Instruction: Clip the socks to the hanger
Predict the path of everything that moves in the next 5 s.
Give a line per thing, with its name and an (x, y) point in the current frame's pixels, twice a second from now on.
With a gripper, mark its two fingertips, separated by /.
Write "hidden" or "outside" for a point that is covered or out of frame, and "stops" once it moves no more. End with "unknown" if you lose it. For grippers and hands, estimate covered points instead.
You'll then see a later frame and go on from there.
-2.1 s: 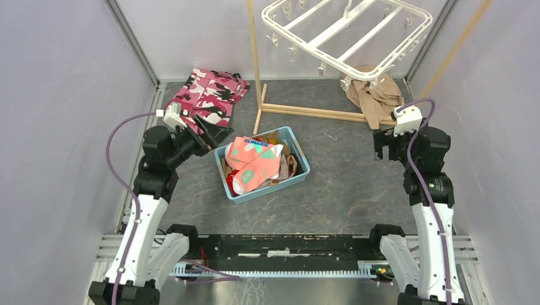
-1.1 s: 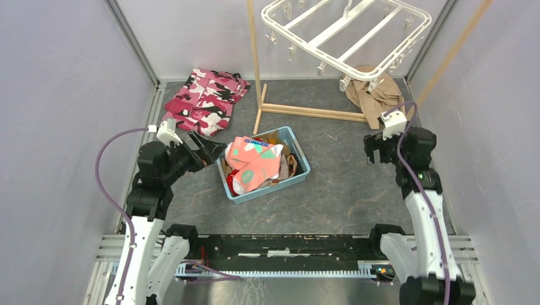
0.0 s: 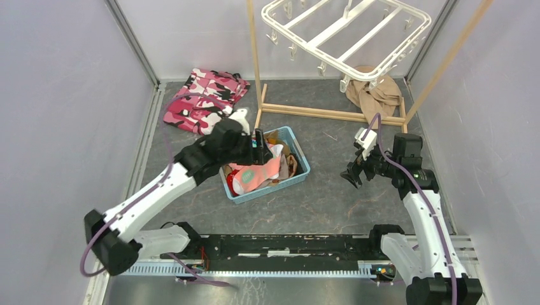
pink sock with green dots: (257, 166) (257, 166) (257, 166) (257, 166) (256, 164) (261, 155) (298, 153) (316, 162) (317, 182) (313, 190) (315, 180)
robot's left gripper: (253, 154)/(270, 154) (253, 135)/(264, 132) (237, 144)/(250, 138) (244, 146)/(246, 145) (244, 139)/(244, 139) (261, 113)/(261, 113) (297, 100)/(297, 100) (318, 153)/(318, 153) (325, 167)/(325, 167) (326, 171)/(326, 171) (312, 150)/(315, 169)
robot's right gripper: (341, 173)/(355, 154) (342, 171)/(355, 154) (339, 173)/(352, 157) (338, 172)/(352, 156) (337, 173)/(350, 156) (339, 171)/(349, 150) (339, 170)/(347, 142) (338, 168)/(342, 137) (332, 174)/(332, 144) (329, 168)/(328, 158) (335, 155)/(335, 155)

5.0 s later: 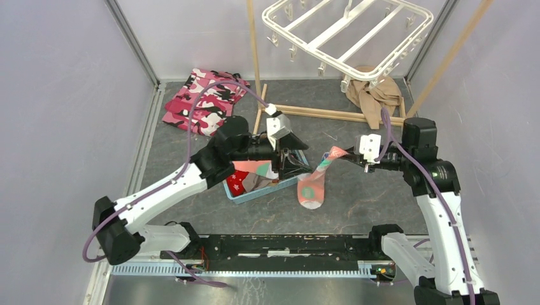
pink sock with green dots: (316, 179) (323, 174) (321, 174) (314, 176) (318, 176) (322, 175) (325, 175) (326, 175) (325, 171) (323, 165) (324, 165)
robot's left gripper: (309, 148)/(313, 169) (323, 150)/(331, 167) (332, 153)/(332, 153) (313, 160)/(313, 160) (319, 164)/(319, 164) (319, 159)/(321, 171) (317, 154)/(322, 170) (327, 157)/(327, 157) (324, 152)/(324, 152) (317, 141)/(317, 141) (317, 139)/(317, 139)
robot's right gripper: (337, 153)/(337, 153) (338, 146)/(338, 146) (337, 148)/(338, 145) (329, 172)/(331, 148) (327, 170)/(327, 151) (327, 158)/(327, 158) (331, 155)/(331, 155) (331, 155)/(331, 155) (345, 155)/(355, 128) (367, 123)/(387, 102) (370, 114)/(389, 92)

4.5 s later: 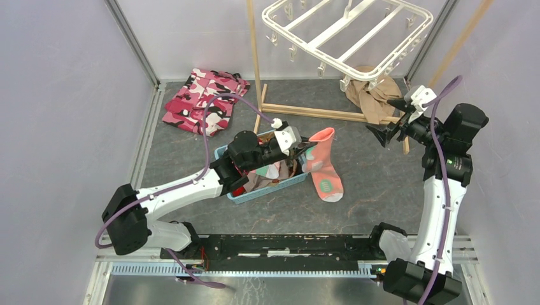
pink sock with green dots: (323, 165) (324, 165) (326, 164) (329, 159) (332, 151) (336, 150) (331, 153) (324, 155) (320, 155) stops
robot's left gripper: (317, 141)/(317, 141) (317, 139)/(317, 139) (319, 138)/(319, 138) (325, 137)/(325, 137) (329, 131)/(329, 131) (334, 129)/(334, 129) (329, 135)/(329, 135) (315, 138)/(315, 138) (304, 134)/(304, 134) stops
robot's right gripper: (367, 123)/(387, 102) (370, 114)/(389, 92) (368, 113)/(383, 90) (371, 106)/(384, 80) (360, 134)/(370, 109) (344, 149)/(347, 125) (358, 132)/(366, 110) (352, 136)/(359, 112) (347, 128)/(363, 109) (329, 107)/(346, 92) (334, 97)/(355, 85)

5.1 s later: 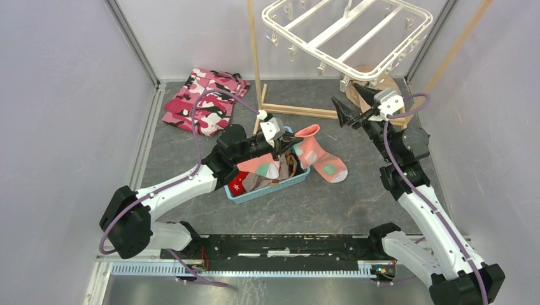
pink sock with green dots: (319, 156) (319, 155) (319, 154) (320, 153) (320, 153) (323, 144) (323, 137) (323, 130) (322, 126) (322, 124) (322, 120)
white clip hanger: (347, 32) (347, 32) (348, 31) (348, 30) (347, 30) (350, 30) (352, 30) (354, 30) stops
robot's left gripper: (303, 137)/(303, 137) (303, 136)/(303, 136) (304, 134)/(304, 134) (306, 134)/(306, 134) (306, 134)/(306, 134) (314, 127)/(314, 127) (319, 109)/(319, 109) (322, 105)/(322, 105) (327, 105)/(327, 105) stops
robot's right gripper: (334, 96)/(354, 83) (330, 90)/(350, 78) (331, 82)/(352, 70) (335, 77)/(354, 67) (339, 75)/(348, 70) (338, 76)/(345, 72) stops

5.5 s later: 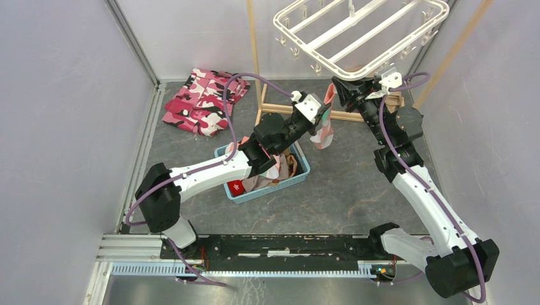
white clip hanger: (359, 28) (359, 28) (360, 28) (360, 28) (359, 28) (355, 28) (351, 29) stops
robot's left gripper: (331, 103)/(331, 103) (333, 105)/(333, 105) (335, 107)/(335, 107) (334, 103)/(334, 103) (334, 101)/(334, 101) (334, 101)/(334, 101) (331, 99)/(331, 99) (332, 102)/(332, 102) (329, 108)/(329, 108) (326, 113)/(326, 113) (324, 109)/(324, 109)
robot's right gripper: (336, 76)/(342, 72) (336, 75)/(342, 72) (337, 76)/(343, 73) (337, 76)/(342, 73) (336, 76)/(343, 72) (328, 82)/(348, 71) (330, 91)/(356, 76) (337, 96)/(364, 81) (349, 98)/(370, 83) (345, 98)/(363, 80) (335, 96)/(351, 77)

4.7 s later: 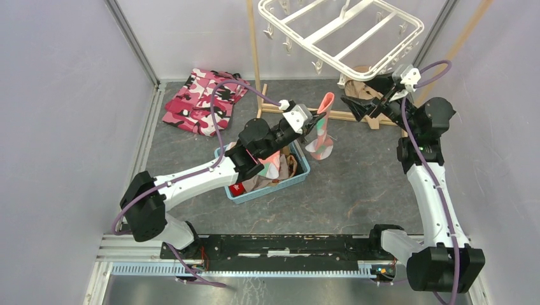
robot's right gripper: (342, 95)/(359, 77) (333, 94)/(350, 75) (330, 90)/(346, 70) (327, 88)/(342, 71) (324, 90)/(343, 71) (323, 98)/(344, 79) (324, 94)/(346, 77) (319, 91)/(341, 74) (320, 85)/(340, 71) (320, 83)/(336, 71) (323, 80)/(335, 72)

